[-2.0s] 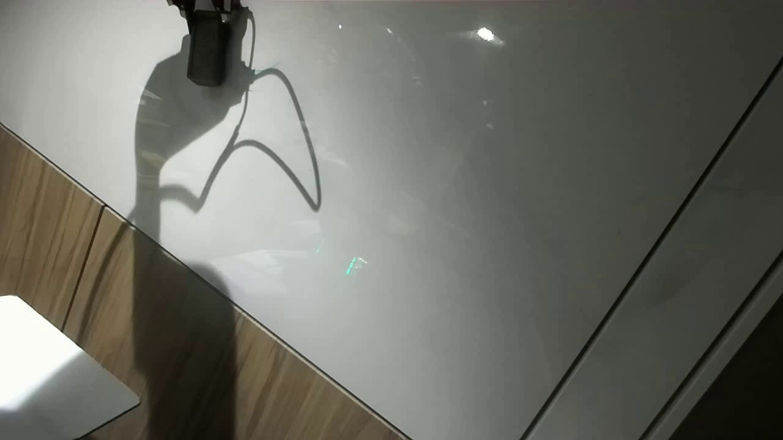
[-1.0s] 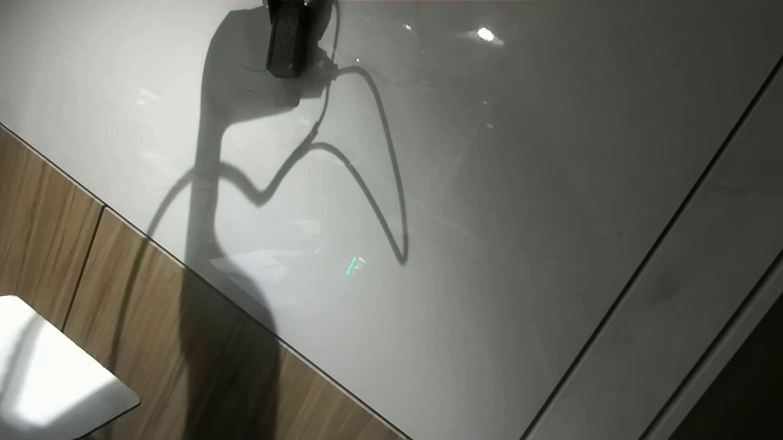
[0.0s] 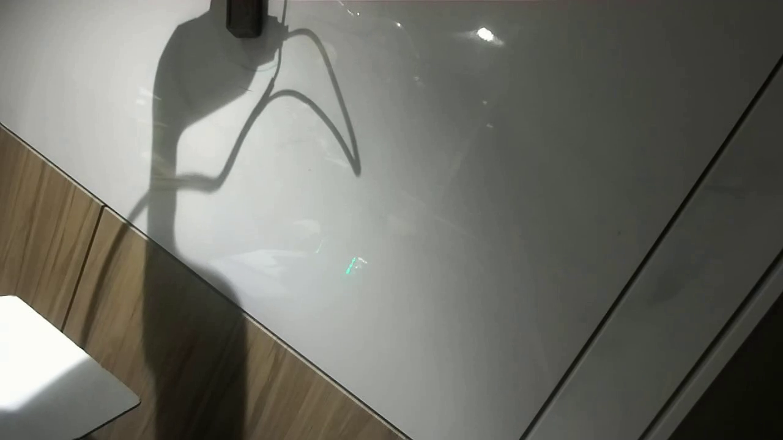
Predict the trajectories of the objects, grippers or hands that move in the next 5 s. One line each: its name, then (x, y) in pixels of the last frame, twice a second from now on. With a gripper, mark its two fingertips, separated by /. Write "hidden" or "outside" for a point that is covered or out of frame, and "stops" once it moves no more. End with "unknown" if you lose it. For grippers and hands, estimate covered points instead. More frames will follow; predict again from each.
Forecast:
black whiteboard eraser: (246, 6) (261, 3) (301, 4) (322, 25) (284, 60) (240, 84) (238, 86) (238, 82) (235, 79) (229, 77) (223, 75)
gripper: outside outside outside (344, 9)/(317, 11) (299, 51)/(273, 51) (257, 77)/(231, 76) (257, 77)/(232, 76) (262, 73)/(236, 71) (233, 62)/(207, 60) (219, 58)/(193, 56) (242, 66)/(216, 64)

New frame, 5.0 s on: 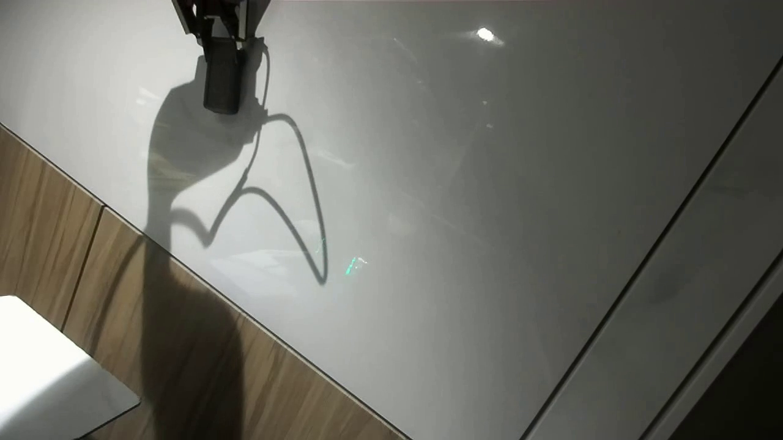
black whiteboard eraser: (223, 75) (180, 136) (137, 197) (88, 269) (26, 308) hidden (1, 298) (2, 301) (11, 304) (19, 311) (19, 320)
gripper: (242, 66)/(216, 64) (252, 140)/(227, 137) (183, 179)/(157, 174) (128, 252)/(104, 244) (17, 346)/outside outside outside (7, 309)/outside (41, 297)/(15, 286) (50, 308)/(26, 295) (42, 314)/(17, 301)

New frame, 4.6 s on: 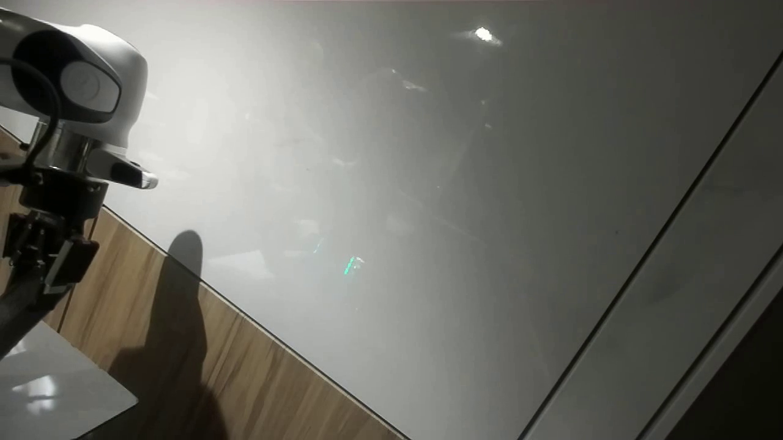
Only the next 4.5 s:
gripper: (48, 310)/(24, 298) (41, 314)/(16, 301) (52, 311)/(10, 291) stops

